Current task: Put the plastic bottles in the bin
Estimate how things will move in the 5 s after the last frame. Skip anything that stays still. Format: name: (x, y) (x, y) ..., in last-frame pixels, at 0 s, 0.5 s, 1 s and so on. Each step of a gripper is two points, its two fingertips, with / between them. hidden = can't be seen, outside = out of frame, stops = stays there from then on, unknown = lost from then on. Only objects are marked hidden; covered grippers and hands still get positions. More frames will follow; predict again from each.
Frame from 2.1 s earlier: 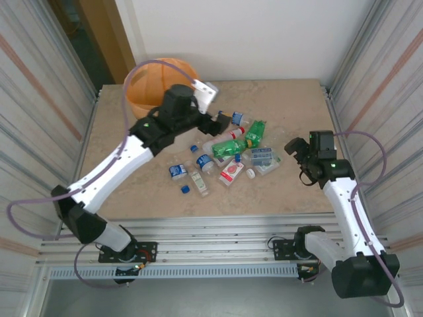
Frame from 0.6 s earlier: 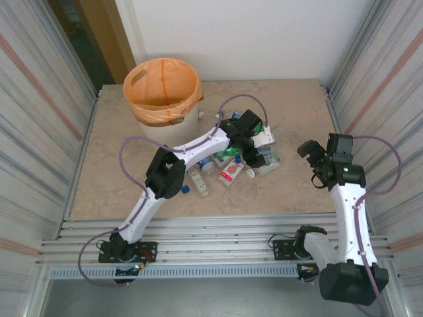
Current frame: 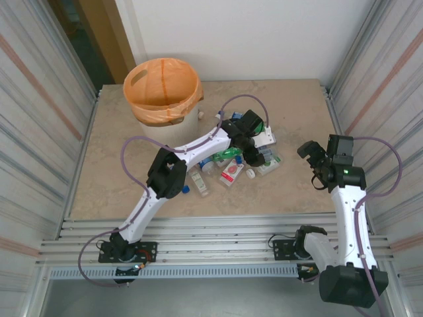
square bottle with blue cap: (256, 156) (257, 155) (259, 151) (258, 132) (227, 94) (167, 71) (171, 81) hidden hidden hidden hidden
robot's left gripper: (257, 146)/(262, 161) (258, 148)/(262, 162) (260, 150)/(262, 160) (263, 127)/(268, 138) (231, 83)/(241, 94) (160, 67)/(174, 69) (164, 79)/(176, 80) (160, 84)/(179, 84) (151, 75)/(174, 75) (158, 94)/(185, 98) (154, 103)/(180, 106)
robot's right gripper: (305, 151)/(321, 170) (304, 152)/(321, 171) (304, 152)/(321, 171) (305, 151)/(321, 170) (298, 152)/(315, 170) (287, 154)/(306, 169) (275, 161)/(295, 175) (264, 166)/(284, 178) (260, 167)/(280, 179) (254, 160)/(274, 172) (254, 161)/(273, 172)

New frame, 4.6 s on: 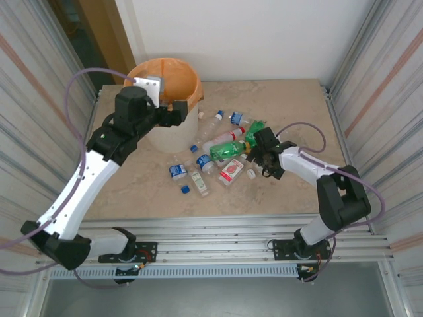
square bottle with green-white label: (266, 164) (267, 164) (268, 164) (269, 164) (272, 164) (278, 159) (260, 140) (230, 125) (216, 121) (206, 118) (179, 96)
robot's left gripper: (156, 99)/(183, 103) (154, 103)/(180, 106) (154, 104)/(181, 107) (152, 105)/(179, 107) (152, 107)/(179, 109) (153, 108)/(179, 109) (165, 108)/(189, 110) (184, 110)/(204, 113) (201, 114)/(215, 117) (205, 111)/(212, 112) (177, 92)/(184, 92)
robot's right gripper: (254, 159)/(273, 170) (255, 161)/(273, 172) (257, 162)/(273, 171) (258, 164)/(272, 171) (260, 167)/(274, 173) (266, 161)/(281, 167) (250, 144)/(265, 145) (218, 133)/(232, 127) (202, 132)/(215, 123) (197, 131)/(210, 120) (201, 134)/(222, 119)

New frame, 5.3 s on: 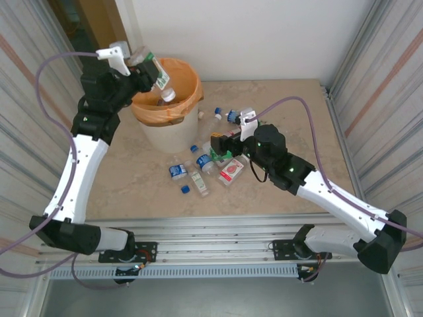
square bottle with green-white label: (153, 73) (159, 69) (167, 77) (164, 87) (160, 98) (157, 106) hidden (157, 106) stops
robot's left gripper: (148, 65)/(156, 63) (152, 63)/(159, 60) (160, 69)/(168, 67) (163, 76)/(171, 73) (161, 80)/(175, 75) (156, 74)/(179, 69) (162, 101)/(190, 101) (150, 156)/(173, 152) (159, 173)/(177, 167) (163, 175)/(181, 169) (163, 174)/(179, 168)
robot's right gripper: (214, 133)/(238, 122) (228, 131)/(254, 127) (235, 130)/(261, 130) (238, 133)/(264, 133) (235, 140)/(260, 140) (236, 142)/(261, 142) (245, 140)/(270, 141) (255, 140)/(280, 143) stops

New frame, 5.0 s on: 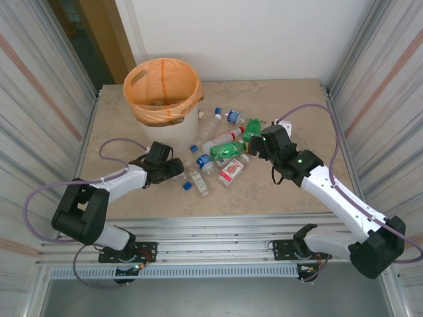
water bottle with blue label: (176, 172) (171, 173) (165, 174) (160, 150) (155, 121) (152, 94) (157, 77) (160, 72) (160, 94) (161, 106) (161, 106)
robot's left gripper: (163, 174)/(179, 168) (164, 176)/(177, 171) (163, 176)/(172, 172) (147, 166)/(156, 162) (145, 138)/(155, 135) (146, 81)/(157, 79) (150, 58)/(161, 57) (153, 67)/(164, 66) (152, 81)/(162, 80) (148, 83)/(167, 81) (147, 79)/(169, 76)

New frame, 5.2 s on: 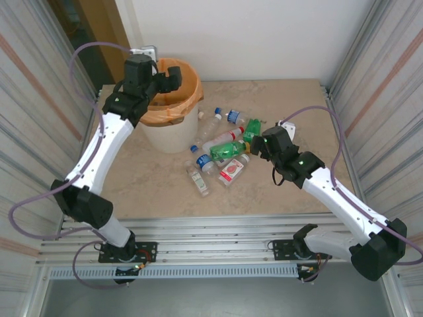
slim clear bottle with pale label: (198, 180) (198, 180) (198, 180) (198, 180) hidden hidden hidden (193, 169) (181, 121) (167, 75) (154, 70)
robot's left gripper: (148, 74)/(174, 71) (170, 120)/(197, 122) (176, 173)/(200, 172) (185, 183)/(207, 182) (187, 186)/(206, 185) (188, 188)/(202, 187) (181, 188)/(194, 187) (184, 183)/(198, 186) (196, 150)/(210, 158) (161, 92)/(176, 94) (149, 87)/(163, 87)

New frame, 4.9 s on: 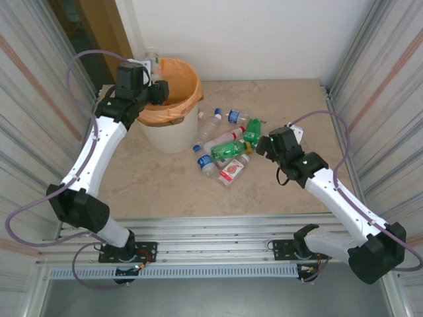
slim clear bottle with pale label: (154, 69) (155, 73) (159, 82) hidden hidden (159, 105) stops
robot's left gripper: (149, 87)/(164, 86) (150, 88)/(164, 88) (152, 94)/(166, 94) (148, 95)/(170, 93) (142, 85)/(167, 83) (150, 108)/(177, 110) (150, 121)/(176, 121) stops
robot's right gripper: (265, 143)/(289, 152) (266, 143)/(289, 152) (271, 142)/(293, 153) (272, 144)/(293, 157) (270, 145)/(289, 158) (264, 138)/(283, 150) (264, 134)/(282, 145) (263, 134)/(280, 144) (266, 138)/(280, 145) (268, 141)/(280, 146) (269, 140)/(281, 145)

